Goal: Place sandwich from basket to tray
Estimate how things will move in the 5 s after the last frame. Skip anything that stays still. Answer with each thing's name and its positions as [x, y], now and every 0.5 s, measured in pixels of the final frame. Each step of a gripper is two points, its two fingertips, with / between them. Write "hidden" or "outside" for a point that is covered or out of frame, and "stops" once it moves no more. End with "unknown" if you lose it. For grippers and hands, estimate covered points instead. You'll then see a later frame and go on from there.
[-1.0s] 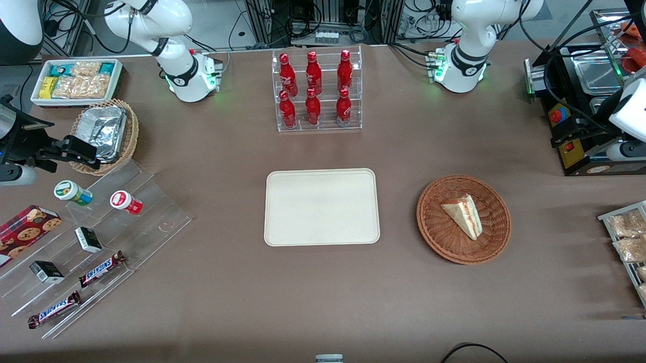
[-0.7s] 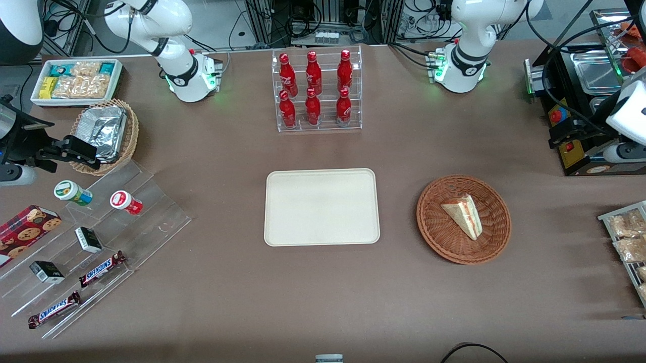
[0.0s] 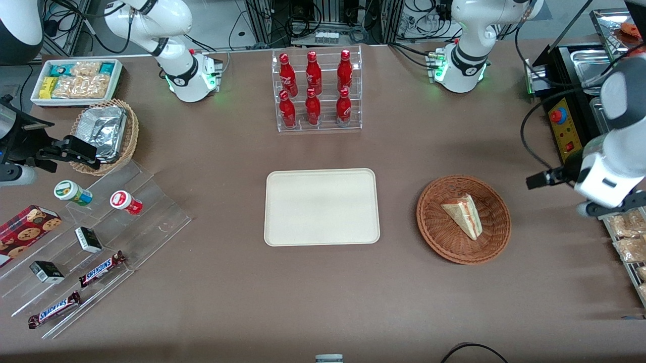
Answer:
triangular sandwich: [463, 216] [463, 216] [463, 216] [463, 216] [463, 216] [463, 216] [464, 215] [451, 214] [407, 212] [366, 209] [357, 207]
gripper: [530, 185]/[565, 177] [493, 212]/[518, 194] [465, 211]/[487, 194] [460, 210]/[481, 194] [458, 209]/[479, 193] [453, 208]/[470, 194] [463, 206]/[468, 202] [452, 196]/[456, 193] [407, 181]/[411, 179] [360, 192]/[365, 191] [339, 193]/[343, 192]

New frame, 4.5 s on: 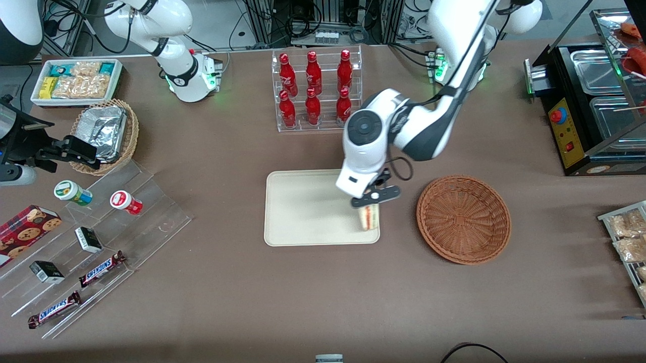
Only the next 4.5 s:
triangular sandwich: [367, 210] [358, 207] [348, 204] [340, 200] stops
gripper: [364, 191]/[368, 190] [340, 193]/[344, 192] [338, 191]/[341, 191] [339, 187]/[343, 186] [328, 187]/[351, 183] [351, 192]/[383, 181] [435, 187]/[470, 171] [505, 171]/[545, 159] [523, 141]/[565, 136] [537, 136]/[579, 135]

